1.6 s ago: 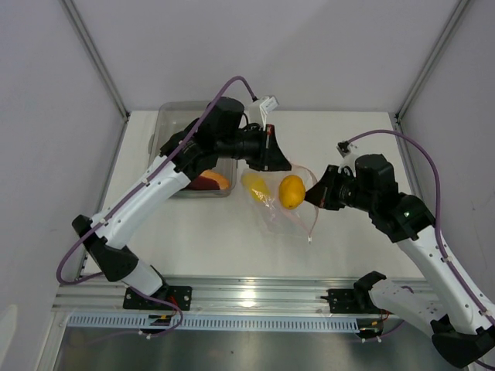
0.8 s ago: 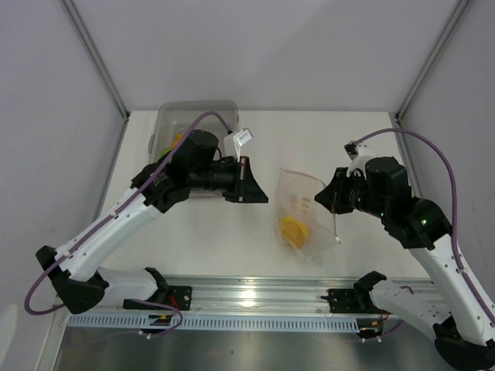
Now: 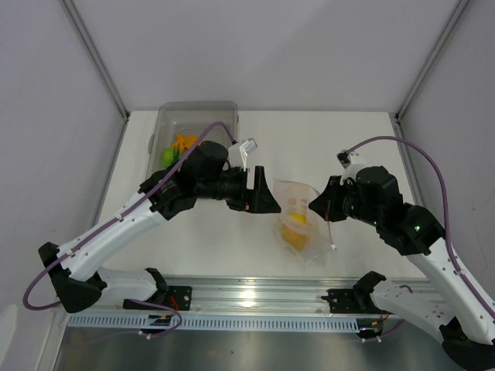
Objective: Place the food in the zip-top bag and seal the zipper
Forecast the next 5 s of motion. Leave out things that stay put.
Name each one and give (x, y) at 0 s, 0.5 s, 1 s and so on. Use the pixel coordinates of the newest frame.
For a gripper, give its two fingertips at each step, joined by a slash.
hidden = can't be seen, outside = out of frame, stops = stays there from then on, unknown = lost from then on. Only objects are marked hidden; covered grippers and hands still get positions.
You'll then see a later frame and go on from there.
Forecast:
clear zip-top bag: (304, 220) (304, 217) (305, 214) (314, 209) (319, 218) (317, 215) (316, 212) (313, 213) (310, 215) stops
round yellow-orange fruit: (295, 230) (294, 228) (292, 225) (293, 220) (308, 226) (306, 220) (306, 214) (304, 211) (303, 207) stops
oblong yellow food piece: (295, 236) (293, 233) (292, 230) (293, 224) (308, 233) (306, 231) (304, 227) (303, 226) (302, 224) stops
robot's left gripper: (262, 206)/(280, 209) (276, 212)/(293, 212) (290, 210)/(290, 210) (300, 209)/(300, 209) (294, 222)/(294, 222) (278, 213)/(292, 215) (224, 162)/(247, 158) (194, 152)/(215, 138) (195, 154)/(210, 136) (195, 161)/(202, 139) (199, 157)/(201, 135)
robot's right gripper: (310, 204)/(310, 204) (311, 202)/(311, 202) (317, 197)/(317, 197) (348, 187)/(348, 187) (351, 190)/(351, 190) (343, 195)/(343, 195) (337, 194)/(337, 194) (332, 194)/(332, 194) (328, 198)/(328, 198) stops

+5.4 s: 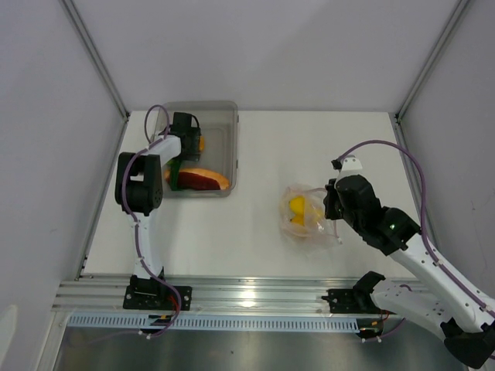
robot's left gripper: (198, 154)/(199, 137) (198, 147)/(198, 144) (199, 146)/(199, 146) (194, 147)/(197, 139) (180, 129)/(197, 115) (174, 128)/(197, 124) (183, 133)/(204, 142) (189, 135)/(206, 148) (186, 134)/(204, 148) (172, 134)/(184, 143) (177, 137)/(180, 139)
robot's right gripper: (325, 200)/(325, 200) (326, 200)/(326, 200) (326, 200)/(326, 200) (327, 201)/(327, 201) (323, 201)/(323, 201) (320, 204)/(320, 204) (319, 206)/(319, 206) (315, 207)/(315, 207) (313, 207)/(313, 207) stops

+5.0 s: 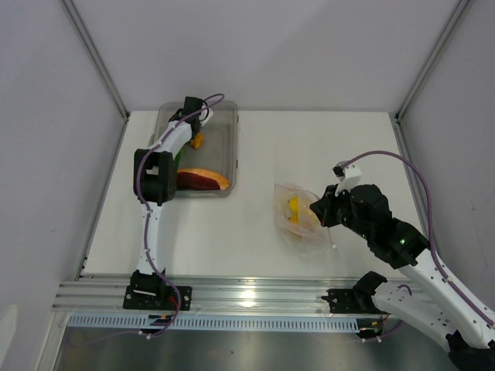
clear plastic bin: (193, 148) (193, 148) (193, 148) (193, 148) (193, 148) (193, 148) (193, 148) (193, 148) (199, 150) (204, 152) (205, 152)
robot's left gripper: (177, 136)/(180, 139) (181, 138)/(181, 138) (185, 127)/(185, 127) (196, 140)/(196, 140) (198, 145)/(198, 145) (193, 129)/(193, 129) (191, 123)/(191, 123) (190, 135)/(190, 135) (195, 141)/(195, 141) (204, 161)/(204, 161) (202, 120)/(204, 122)
robot's right gripper: (311, 205)/(311, 205) (309, 206)/(309, 206) (308, 206)/(308, 206) (307, 206)/(307, 206) (307, 206)/(307, 206) (304, 205)/(304, 205) stops

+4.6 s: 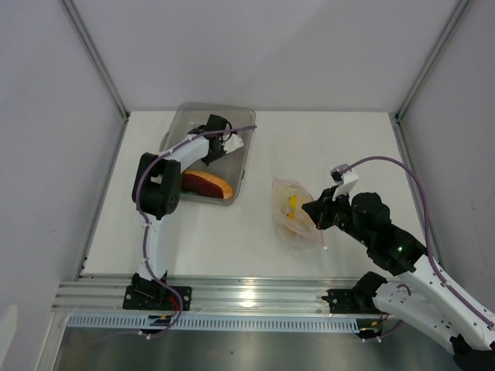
clear zip-top bag: (298, 213) (295, 214) (292, 215) (291, 214) (288, 216) (287, 216) (287, 216) (288, 216) (292, 212) (294, 216) (297, 219)
knobbly orange food piece: hidden hidden (214, 142) (218, 140) (216, 139) (216, 139) (215, 141) (214, 147) (212, 157) (209, 161) (208, 160)
robot's left gripper: (205, 159)/(205, 159) (204, 118)/(205, 118) (212, 141)/(212, 141) (215, 141)/(215, 141) (210, 133)/(210, 133) (221, 119)/(221, 119) (222, 135)/(222, 135) (220, 140)/(220, 140) (219, 154)/(219, 154) (213, 157)/(213, 157) (195, 146)/(220, 151)
robot's right gripper: (303, 205)/(303, 205) (300, 207)/(300, 207) (297, 206)/(297, 206) (296, 206)/(296, 206) (295, 207)/(295, 207) (293, 206)/(293, 206) (292, 207)/(292, 207) (292, 207)/(292, 207) (297, 205)/(297, 205) (299, 208)/(299, 208) (303, 211)/(303, 211)

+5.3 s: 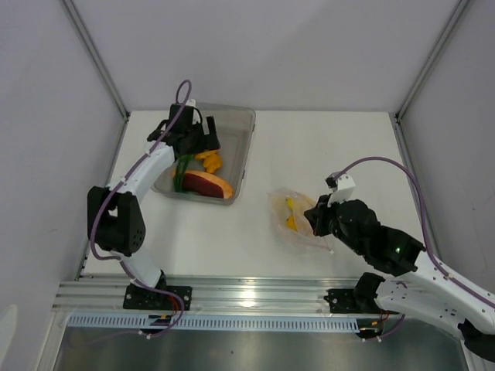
knobbly orange food piece: (208, 160) (208, 159) (208, 159) (208, 159) (209, 160) (208, 161) (209, 161) (210, 161) (210, 160) (213, 152) (229, 150)
robot's left gripper: (194, 150)/(218, 145) (188, 161)/(210, 152) (193, 148)/(213, 140) (200, 165)/(220, 156) (203, 170)/(223, 159) (202, 168)/(222, 157) (204, 170)/(221, 162) (208, 170)/(221, 164) (209, 169)/(221, 163) (209, 157)/(221, 150) (228, 161)/(240, 156)

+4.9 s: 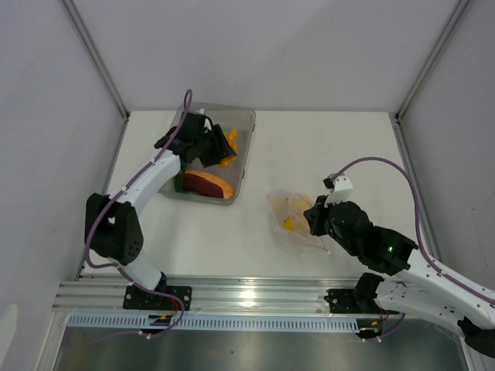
clear zip-top bag: (296, 221) (299, 220) (297, 218) (297, 215) stops
knobbly orange food piece: (227, 148) (237, 160) (259, 214) (278, 225) (288, 219) (291, 211) (292, 209) (293, 207) (292, 204) stops
robot's left gripper: (222, 161)/(235, 155) (230, 181)/(240, 181) (253, 231)/(254, 231) (272, 243)/(270, 237) (285, 237)/(283, 225) (290, 228)/(288, 214) (292, 227)/(291, 212) (292, 223)/(290, 209) (293, 224)/(289, 201) (292, 223)/(290, 202) (252, 198)/(263, 193)

